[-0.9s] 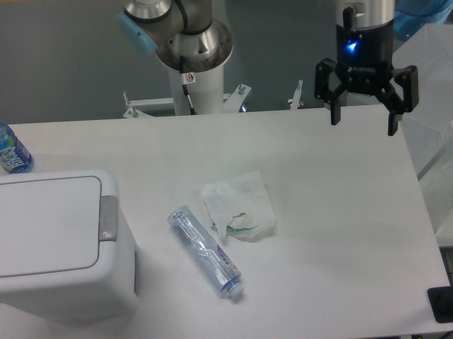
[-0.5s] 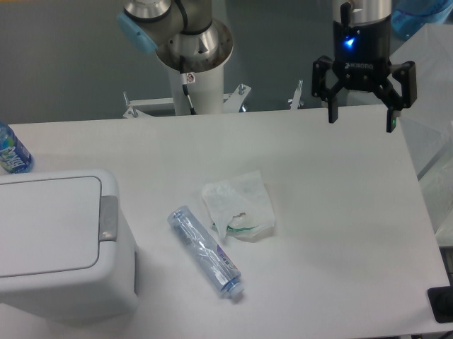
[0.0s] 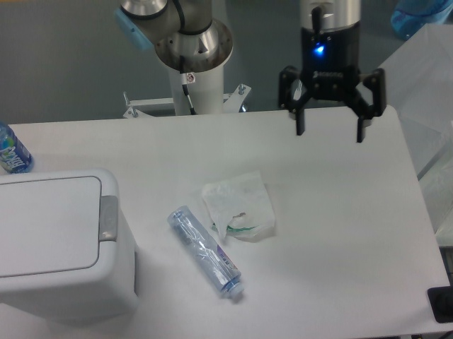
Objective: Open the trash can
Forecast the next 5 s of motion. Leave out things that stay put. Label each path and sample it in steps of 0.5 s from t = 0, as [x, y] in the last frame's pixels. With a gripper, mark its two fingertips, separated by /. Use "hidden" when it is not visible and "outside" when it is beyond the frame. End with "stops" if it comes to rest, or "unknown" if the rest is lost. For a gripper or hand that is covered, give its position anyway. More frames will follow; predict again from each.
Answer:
white trash can lid: [47, 226] [47, 226] [47, 226] [47, 226] [47, 226] [47, 226] hidden hidden [2, 180] hidden hidden
gripper: [352, 154]/[295, 147] [296, 197]/[235, 194] [230, 225]/[170, 220] [184, 241]/[125, 236] [168, 246]/[109, 242] [165, 247]/[106, 243] [166, 249]/[108, 245] [166, 251]/[109, 247] [166, 251]/[109, 247] [190, 249]/[124, 247] [284, 226]/[219, 235]

